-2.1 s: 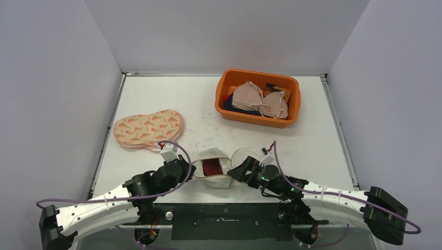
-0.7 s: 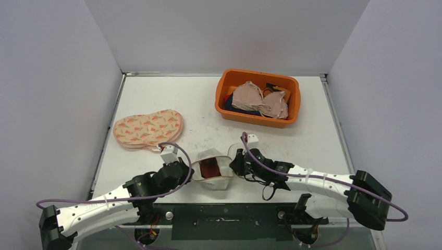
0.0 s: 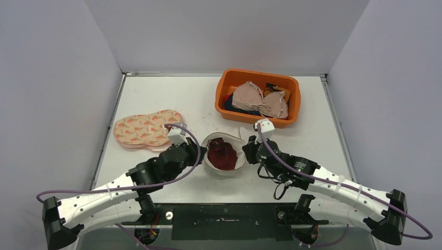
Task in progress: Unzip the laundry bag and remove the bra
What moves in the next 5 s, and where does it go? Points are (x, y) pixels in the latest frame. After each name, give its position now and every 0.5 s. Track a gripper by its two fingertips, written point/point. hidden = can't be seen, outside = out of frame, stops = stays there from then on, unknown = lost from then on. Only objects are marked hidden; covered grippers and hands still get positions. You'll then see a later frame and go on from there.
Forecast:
white mesh laundry bag: (224, 154) (227, 159) (229, 163) (231, 164) (233, 164) stops
dark red bra: (222, 154) (222, 159) (223, 163) (222, 164) (219, 167) hidden hidden hidden hidden hidden (219, 170)
robot's left gripper: (205, 148)/(206, 148) (203, 149)/(204, 149) (203, 163)/(204, 163) (207, 160)/(208, 160) (205, 165)/(206, 165) (203, 167)/(204, 166) (200, 170)/(201, 170) (199, 171)/(200, 171) (199, 172)/(200, 172) (199, 172)/(201, 172) (198, 175)/(207, 173)
robot's right gripper: (244, 147)/(246, 146) (245, 149)/(247, 149) (248, 161)/(251, 160) (234, 154)/(243, 149) (219, 180)/(224, 174) (217, 187)/(224, 178) (212, 169)/(221, 161) (206, 175)/(219, 165) (215, 170)/(217, 169) (216, 172)/(222, 167) (213, 184)/(217, 179)

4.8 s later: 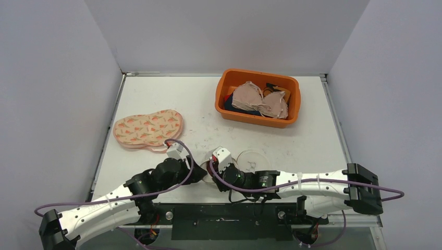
robot's right gripper: (213, 178)/(218, 173) (212, 190)/(216, 185) (210, 176)/(222, 167) (206, 173)/(219, 164) (206, 171)/(216, 165) (216, 165)/(218, 164) (211, 171)/(224, 163) (207, 171)/(218, 164) (211, 167)/(214, 165) (215, 164)/(217, 163) (218, 164)/(222, 162)

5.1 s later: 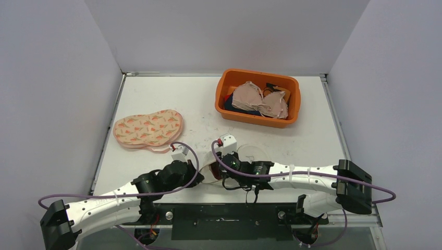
robot's right gripper: (218, 164)/(222, 162) (212, 168)/(225, 161) (209, 171)/(220, 165) (210, 169)/(215, 166) (219, 165)/(221, 164) (223, 167)/(225, 166) (212, 178)/(225, 168) (212, 178)/(224, 169) (213, 176)/(220, 171) (215, 175)/(217, 174) (219, 170)/(222, 169)

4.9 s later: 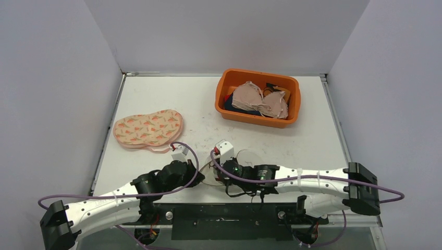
robot's left gripper: (203, 176)/(204, 176) (203, 176)/(204, 175) (204, 175)/(205, 175) (204, 176)/(205, 176) (204, 176)/(205, 176) (204, 176)/(205, 176) (205, 176)/(206, 176) (207, 171)/(208, 171) (209, 162)/(210, 162) stops
robot's right gripper: (219, 171)/(221, 170) (223, 169)/(225, 167) (224, 170)/(226, 168) (218, 176)/(230, 168) (210, 180)/(223, 169) (214, 177)/(221, 172) (217, 175)/(218, 174) (220, 171)/(222, 170) (221, 177)/(223, 175) (218, 177)/(220, 175) (223, 167)/(224, 165)

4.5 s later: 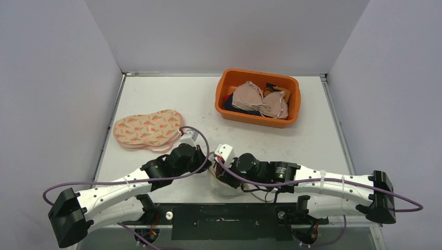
white mesh laundry bag: (233, 173) (233, 170) (232, 167) (232, 163) stops
dark red bra: (224, 171) (224, 165) (225, 160) (226, 155) (226, 153) (225, 153) (229, 153) stops
robot's left gripper: (209, 162)/(210, 162) (209, 163)/(210, 163) (212, 160)/(213, 160) (213, 155)/(214, 155) (212, 157)/(213, 157) (212, 157)/(212, 157) (208, 157)/(209, 157) (204, 159)/(213, 157) (204, 161)/(218, 163) (207, 162)/(225, 167) (210, 159)/(226, 162)
robot's right gripper: (219, 177)/(220, 174) (223, 167)/(224, 165) (217, 161)/(218, 159) (221, 156)/(223, 155) (221, 150)/(223, 148) (217, 156)/(218, 154) (223, 154)/(225, 152) (224, 150)/(226, 148) (224, 147)/(226, 146) stops

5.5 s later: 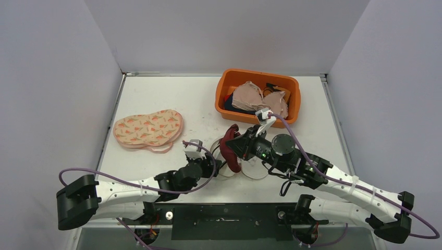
white mesh laundry bag: (238, 161) (242, 168) (244, 174) (243, 175) (244, 175) (250, 173) (249, 177) (254, 182) (252, 184) (250, 185) (249, 186)
dark red bra: (231, 148) (233, 150) (239, 152) (248, 150) (246, 148) (247, 150) (244, 153) (244, 153) (250, 146) (256, 139) (260, 134)
robot's left gripper: (210, 160)/(220, 160) (214, 161)/(216, 161) (214, 162)/(215, 162) (214, 164)/(215, 164) (206, 169)/(218, 169) (208, 154)/(222, 162) (223, 153)/(235, 165) (233, 164)/(234, 165) (235, 176)/(236, 177) (230, 176)/(231, 177) (223, 171)/(224, 172)
robot's right gripper: (226, 141)/(228, 140) (229, 141)/(231, 140) (238, 139)/(240, 138) (251, 134)/(253, 132) (243, 137)/(245, 135) (241, 142)/(243, 140) (238, 146)/(240, 144) (241, 144)/(243, 142) (249, 137)/(251, 136) (255, 129)/(257, 128) (269, 119)/(271, 117)

